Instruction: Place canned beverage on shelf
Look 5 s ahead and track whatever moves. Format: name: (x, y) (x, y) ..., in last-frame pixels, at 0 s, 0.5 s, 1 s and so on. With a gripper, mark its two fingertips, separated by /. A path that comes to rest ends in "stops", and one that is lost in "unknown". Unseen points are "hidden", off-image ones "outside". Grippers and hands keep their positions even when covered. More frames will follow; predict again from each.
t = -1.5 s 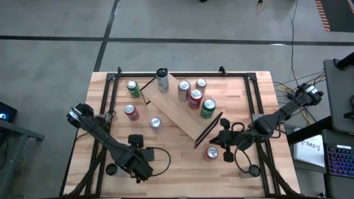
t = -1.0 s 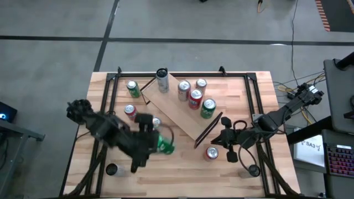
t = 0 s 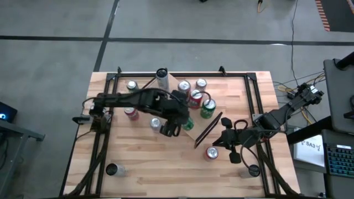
robot's left gripper: (185, 111)/(180, 123) (187, 110)/(182, 122) (189, 109)/(184, 121) (189, 108)/(184, 121) (190, 107)/(185, 121) (187, 105)/(182, 120) (183, 110)/(180, 127) (182, 120)/(178, 137) (176, 120)/(173, 135) (179, 120)/(180, 130) (181, 118)/(181, 119)
robot's right gripper: (213, 145)/(213, 145) (213, 145)/(213, 145) (213, 145)/(213, 145) (213, 145)/(213, 145) (213, 145)/(213, 145) (212, 145)/(212, 145) (204, 136)/(204, 136) (202, 132)/(202, 132) (203, 132)/(203, 132) (199, 119)/(199, 119) (194, 109)/(194, 109)

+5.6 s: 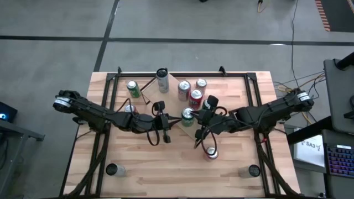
green soda can: (188, 117) (190, 119) (191, 119) (191, 119) (193, 120) (194, 121) stops
robot's left gripper: (181, 118)/(181, 118) (181, 116)/(181, 116) (181, 119)/(181, 119) (183, 117)/(183, 117) (186, 119)/(186, 119) (183, 116)/(183, 116) (170, 116)/(170, 116) (164, 115)/(164, 115) stops

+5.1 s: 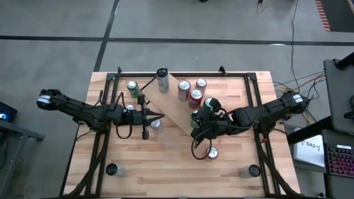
robot's right gripper: (192, 115)/(193, 115) (193, 115)/(193, 115) (194, 116)/(194, 116) (197, 111)/(197, 111) (211, 101)/(211, 101) (211, 103)/(211, 103) (210, 105)/(211, 105) (211, 106)/(211, 106) (211, 107)/(211, 107) (210, 106)/(210, 106) (201, 110)/(201, 109)

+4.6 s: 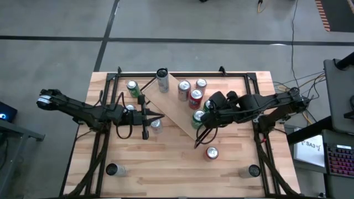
robot's left gripper: (165, 115)/(165, 115) (165, 115)/(165, 115) (165, 115)/(165, 115) (165, 115)/(165, 115) (165, 115)/(165, 115) (165, 116)/(165, 116) (164, 121)/(164, 121) (163, 127)/(163, 127) (161, 133)/(161, 133) (165, 149)/(165, 149) (145, 152)/(145, 152)
robot's right gripper: (209, 106)/(209, 106) (198, 111)/(198, 111) (195, 116)/(195, 115) (196, 117)/(196, 117) (197, 117)/(197, 117) (195, 119)/(195, 119) (193, 135)/(193, 135) (198, 151)/(198, 151) (202, 151)/(202, 151) (205, 156)/(205, 156) (209, 162)/(209, 162)

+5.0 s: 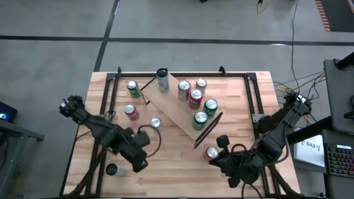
tall silver can with black top: (116, 170) hidden hidden hidden (116, 170) (116, 170) (116, 170) (116, 170) (116, 170) (118, 169) (126, 165)
robot's left gripper: (143, 153)/(143, 153) (124, 169)/(124, 169) (116, 174)/(116, 174) (109, 167)/(109, 167) (109, 165)/(110, 169) (108, 166)/(115, 178) (105, 162)/(114, 174) (106, 163)/(116, 174) (108, 163)/(117, 174) (111, 163)/(119, 173) (112, 166)/(118, 174)

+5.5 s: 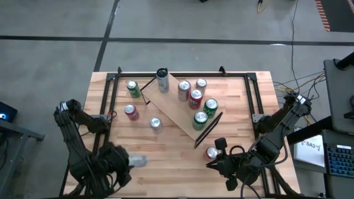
tall silver can with black top: (134, 161) (151, 129) (157, 104) hidden hidden hidden hidden hidden (154, 93) stops
robot's left gripper: (128, 157)/(133, 166) (148, 123)/(153, 133) (152, 95)/(158, 104) (150, 88)/(155, 96) (150, 86)/(155, 94) (151, 85)/(155, 94) (151, 85)/(156, 95) (152, 83)/(157, 94) (152, 77)/(158, 88) (158, 85)/(161, 95) (161, 108)/(161, 109)

